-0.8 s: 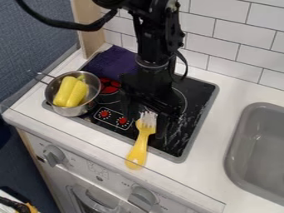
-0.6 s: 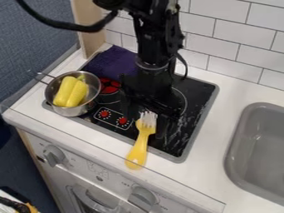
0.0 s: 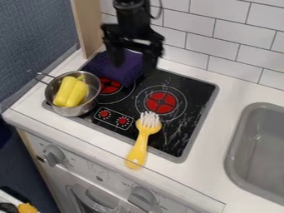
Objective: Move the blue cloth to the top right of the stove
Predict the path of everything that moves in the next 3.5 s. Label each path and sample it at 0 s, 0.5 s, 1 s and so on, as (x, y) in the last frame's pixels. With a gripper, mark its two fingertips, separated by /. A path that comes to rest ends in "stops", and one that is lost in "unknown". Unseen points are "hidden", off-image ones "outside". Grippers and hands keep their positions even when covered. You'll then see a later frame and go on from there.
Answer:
dark blue cloth: (119, 65) (119, 65) (119, 66) (120, 66) (155, 78) (192, 90) (202, 96) (205, 100)
black robot gripper: (117, 66)/(148, 75) (98, 54)/(124, 60) (97, 59)/(120, 66) (98, 63)/(122, 71) (131, 74)/(157, 83) (167, 86)/(195, 96) (176, 91)/(205, 103) (182, 80)/(216, 92)

